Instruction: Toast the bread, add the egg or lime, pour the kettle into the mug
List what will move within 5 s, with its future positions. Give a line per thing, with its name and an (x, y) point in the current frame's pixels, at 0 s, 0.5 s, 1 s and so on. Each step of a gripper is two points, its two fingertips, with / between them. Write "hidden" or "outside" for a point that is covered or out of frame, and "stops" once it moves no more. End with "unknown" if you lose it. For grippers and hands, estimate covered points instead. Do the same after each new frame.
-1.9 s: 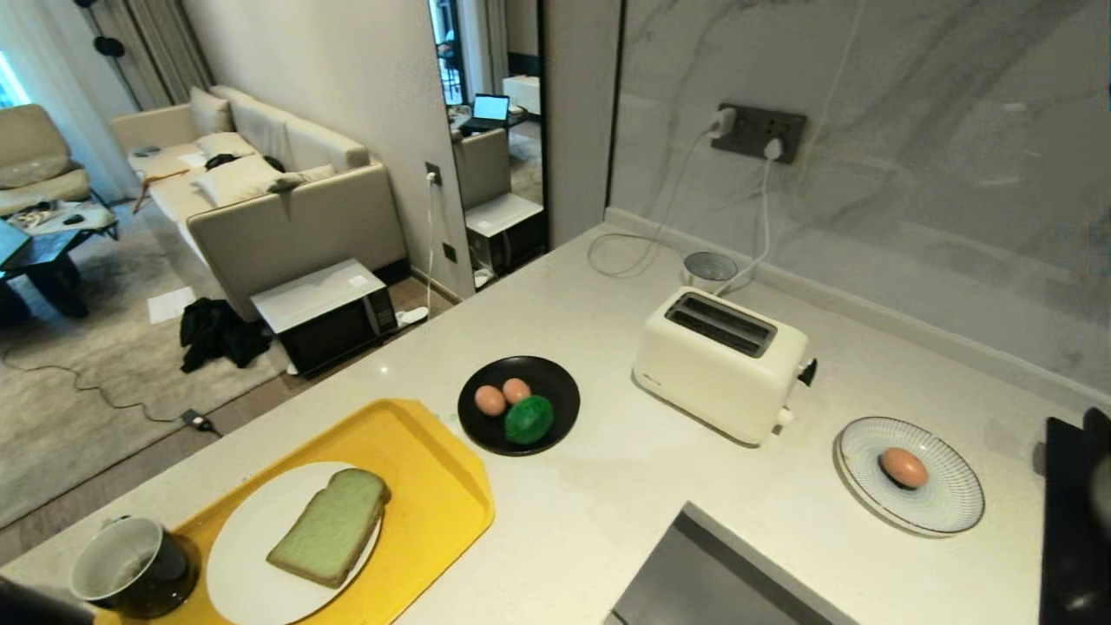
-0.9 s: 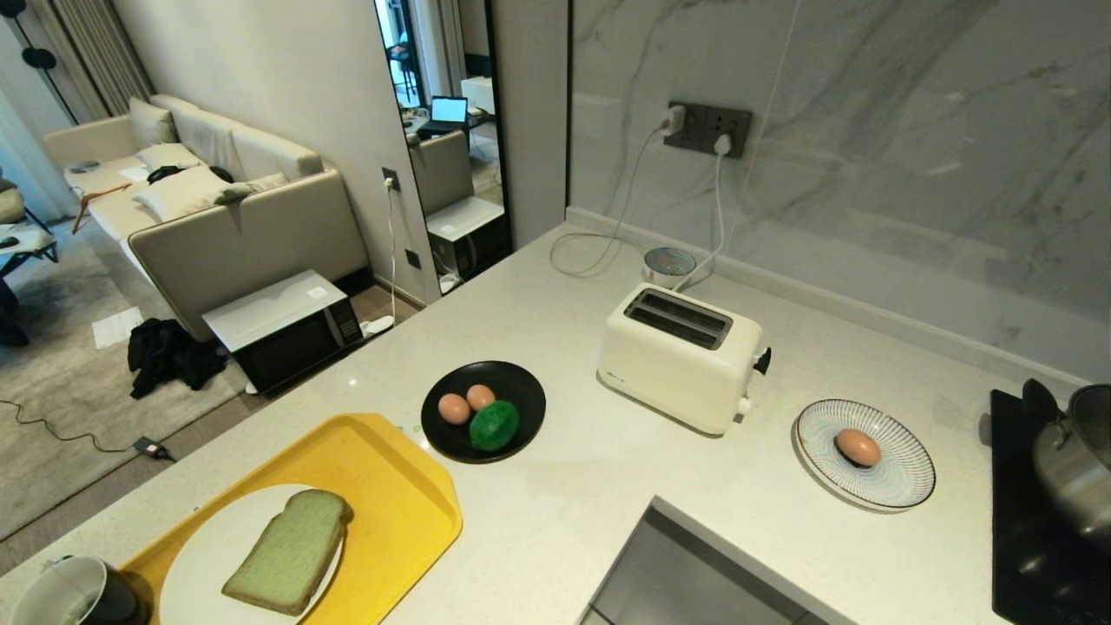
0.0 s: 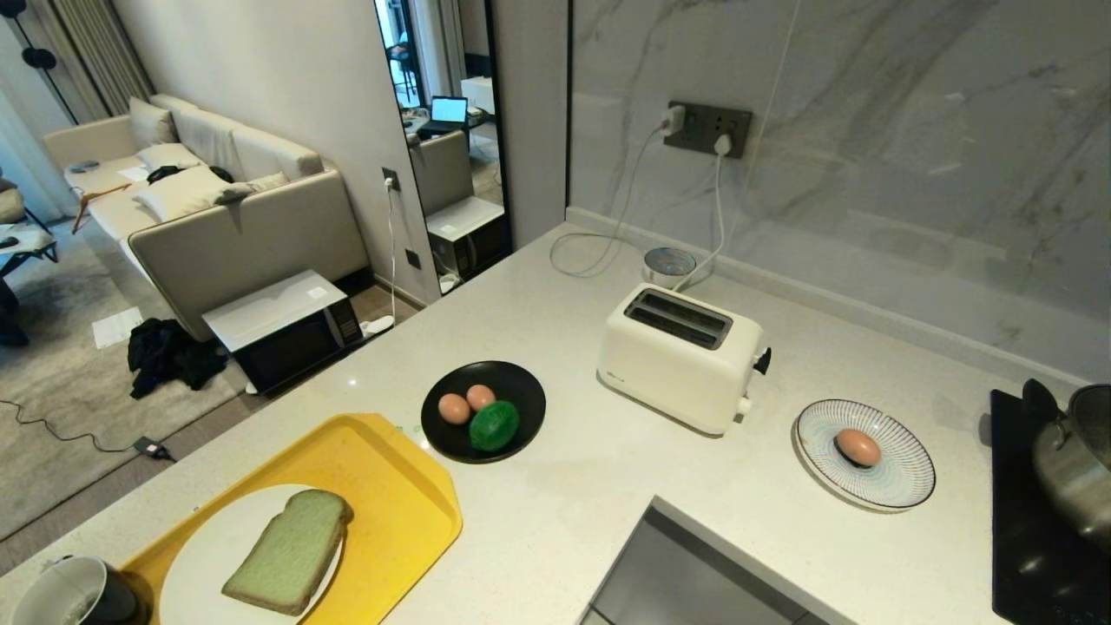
brown egg: (858, 446) (860, 445) (861, 444) (873, 462) (877, 469) stops
robot's right gripper: outside outside outside outside outside outside outside (964, 410)/(965, 409) (940, 431)/(941, 431) (928, 435)/(929, 434) (913, 455)/(930, 432)

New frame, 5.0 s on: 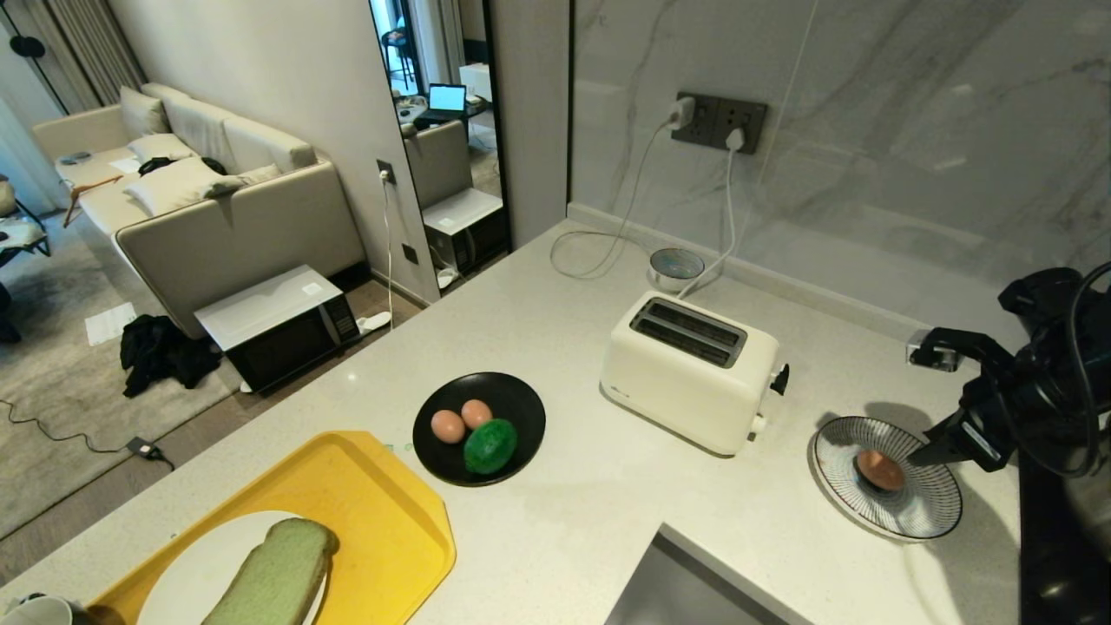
brown egg: (878, 470) (878, 470) (878, 470) (878, 470) (878, 470) (878, 470) (879, 470) (881, 468) (883, 466) (895, 452) (948, 420)
robot's right gripper: (913, 455)/(930, 432) (897, 470)/(921, 432) (883, 478)/(911, 438) (877, 484)/(906, 443) (871, 485)/(900, 445) (869, 484)/(898, 444) (862, 482)/(893, 443) (865, 478)/(893, 443) (872, 470)/(884, 454) (880, 461)/(894, 444) (926, 422)/(944, 409)

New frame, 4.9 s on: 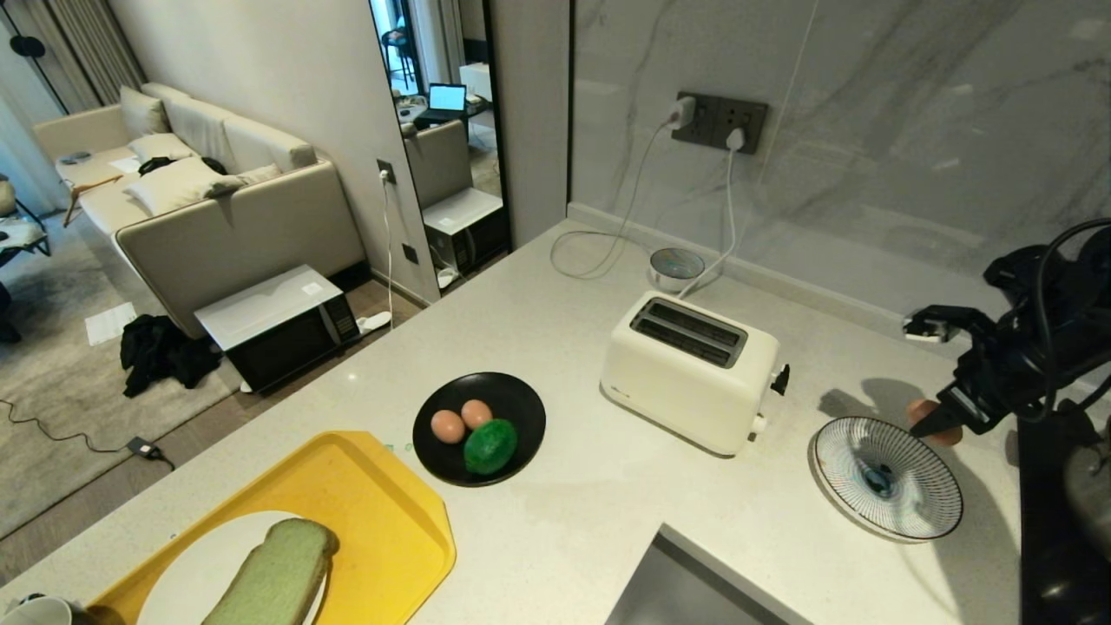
brown egg: (934, 422) (1035, 413) (1101, 444) hidden hidden hidden hidden hidden (958, 439) (774, 414) hidden
robot's right gripper: (916, 428)/(933, 414) (1005, 417)/(1030, 409) (1070, 445)/(1108, 438) outside outside outside outside (1079, 476)/outside (926, 455)/(955, 423) (754, 430)/(778, 400) (660, 438)/(683, 414)

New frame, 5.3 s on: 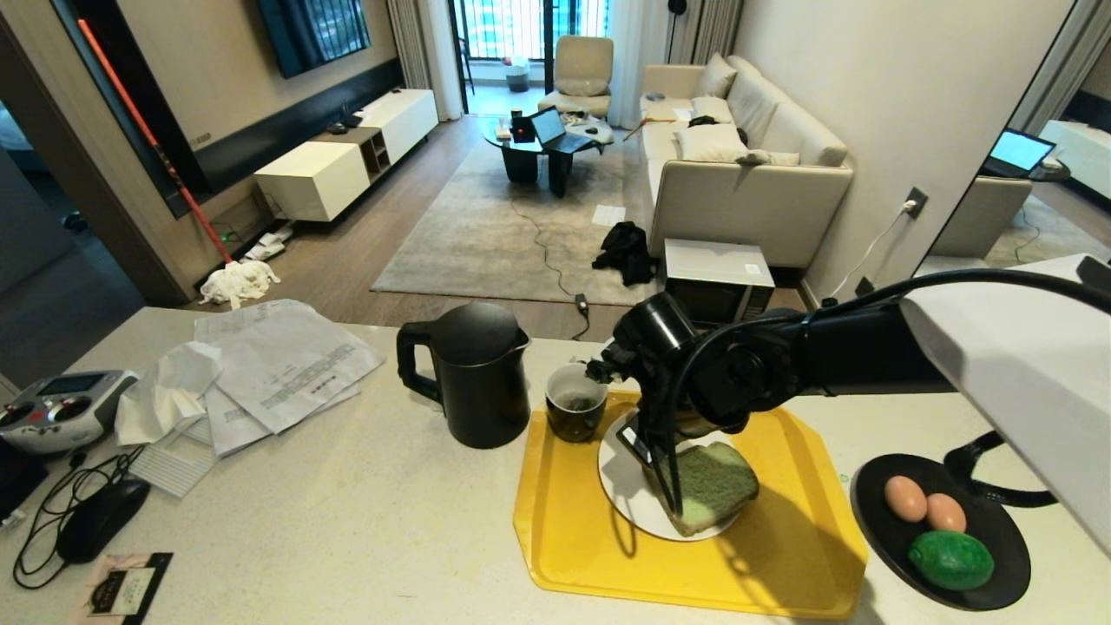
robot's right gripper: (634, 438)/(656, 416) (641, 437)/(663, 417) (636, 433)/(658, 415) (640, 436)/(661, 419) (647, 436)/(668, 419) (645, 439)/(676, 414) (642, 438)/(686, 403) (673, 415)/(717, 383) (772, 372)/(773, 371) (1001, 315)/(1003, 315) outside

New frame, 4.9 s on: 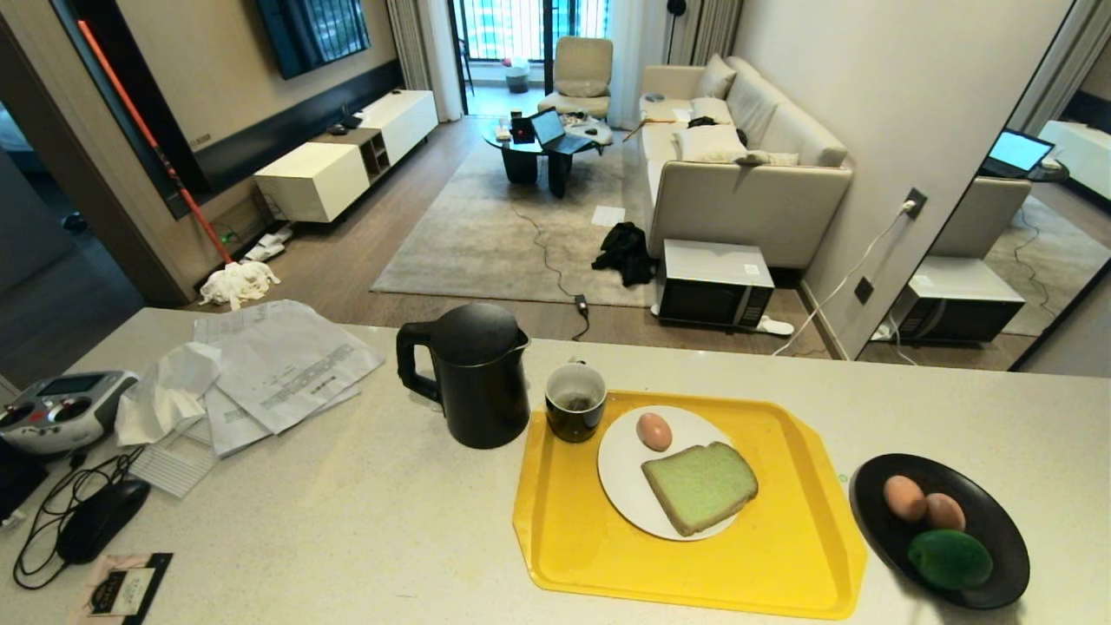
brown egg: (654, 431) (653, 431) (653, 431) (653, 431) (653, 431) (653, 431) (653, 431) (653, 431) (637, 429) (602, 425) (583, 424)

